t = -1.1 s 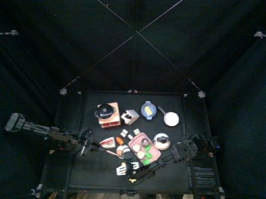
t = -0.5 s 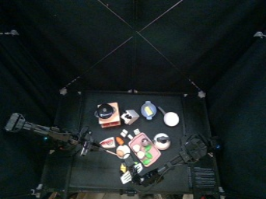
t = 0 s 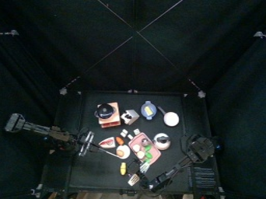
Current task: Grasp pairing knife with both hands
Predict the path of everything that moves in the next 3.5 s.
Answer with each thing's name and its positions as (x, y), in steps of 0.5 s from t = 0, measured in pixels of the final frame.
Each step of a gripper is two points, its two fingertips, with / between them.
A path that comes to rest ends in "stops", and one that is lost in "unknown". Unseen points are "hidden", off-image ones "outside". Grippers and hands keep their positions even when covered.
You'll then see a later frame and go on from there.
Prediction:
paring knife: (108, 152) (114, 147) (112, 152) (119, 162) (121, 165) stops
robot's left gripper: (103, 147)/(100, 153) (110, 142)/(109, 148) (110, 150)/(108, 156) (115, 160)/(114, 167) (116, 162)/(115, 169) (116, 162)/(115, 168) (117, 162)/(116, 168) (116, 165)/(115, 171)
robot's right gripper: (126, 169)/(133, 160) (130, 154)/(137, 146) (134, 156)/(136, 146) (131, 166)/(133, 156) (130, 170)/(132, 160) (130, 170)/(131, 162) (130, 168)/(131, 165) (130, 169)/(130, 166)

